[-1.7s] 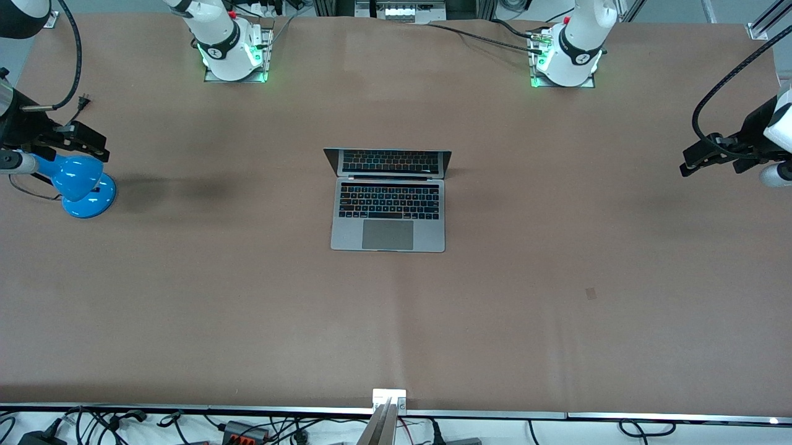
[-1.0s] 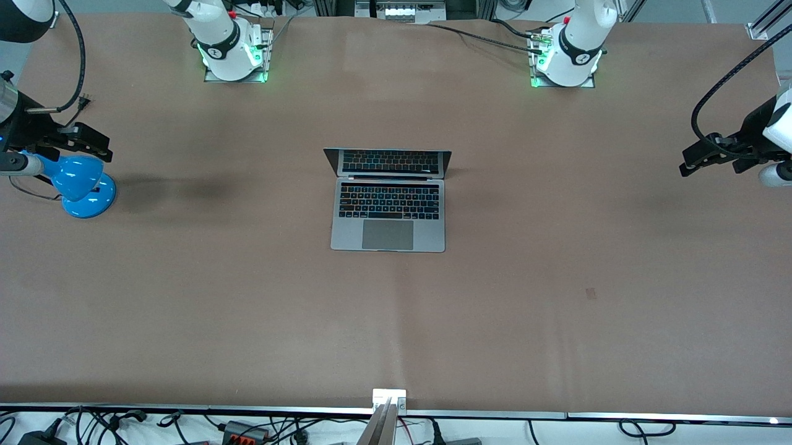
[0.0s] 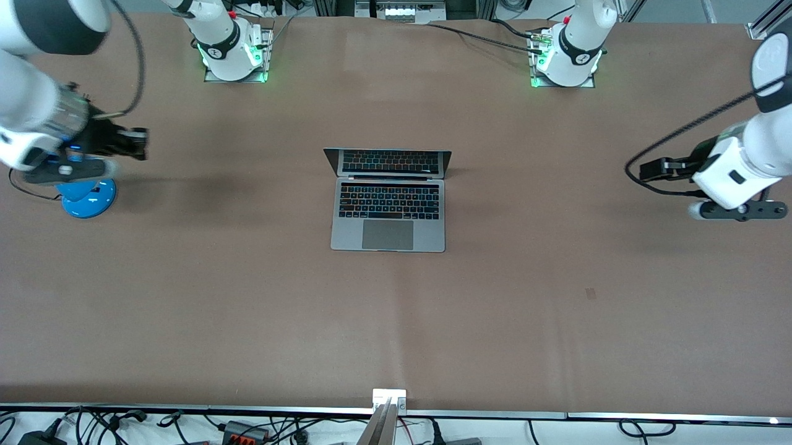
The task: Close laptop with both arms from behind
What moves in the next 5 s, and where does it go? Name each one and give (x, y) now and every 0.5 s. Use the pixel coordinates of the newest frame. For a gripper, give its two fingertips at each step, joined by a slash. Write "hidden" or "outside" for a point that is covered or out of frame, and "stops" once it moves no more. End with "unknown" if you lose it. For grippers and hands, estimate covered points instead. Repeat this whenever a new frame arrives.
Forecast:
robot's left gripper: (642, 178)/(688, 178) (596, 135)/(614, 138) (535, 124)/(535, 124) (487, 122)/(487, 122) (454, 129)/(455, 129) (441, 149)/(442, 149) (431, 151)/(431, 151) (429, 168)/(429, 168) (428, 179)/(428, 179) (424, 190)/(424, 190) (422, 197)/(422, 197)
robot's right gripper: (139, 156)/(143, 156) (210, 150)/(210, 150) (267, 131)/(268, 131) (324, 119)/(325, 119) (345, 134)/(346, 134) (342, 145)/(342, 145) (341, 151)/(342, 151) (337, 164)/(338, 164) (335, 182)/(335, 182) (331, 198)/(332, 198) (335, 213)/(336, 213)

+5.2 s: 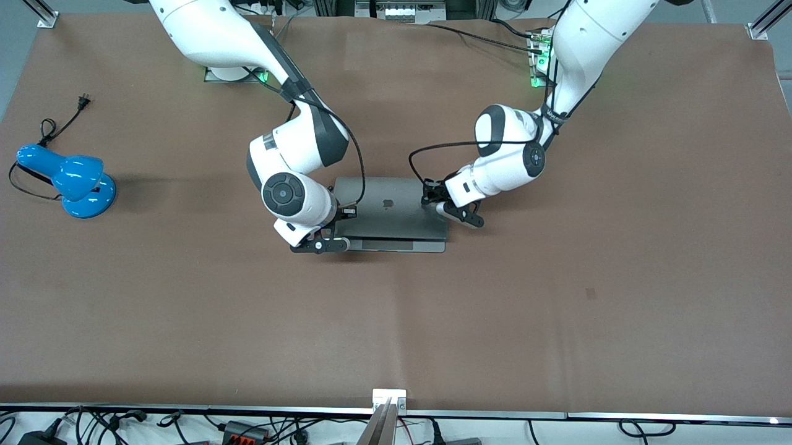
robot's left gripper: (422, 201)/(422, 201) (420, 210)/(420, 211) (420, 212)/(420, 212) (421, 213)/(421, 213) (428, 224)/(428, 224) (460, 228)/(461, 228) (534, 216)/(534, 217) (611, 191)/(616, 193) (617, 188)/(654, 197) (615, 183)/(665, 189) (655, 179)/(705, 179)
robot's right gripper: (337, 216)/(337, 216) (344, 224)/(344, 224) (352, 228)/(352, 228) (354, 228)/(354, 228) (353, 233)/(354, 233) (339, 236)/(345, 236) (267, 244)/(303, 246) (181, 245)/(224, 250) (90, 234)/(133, 240) (38, 211)/(86, 213) (43, 181)/(91, 182)

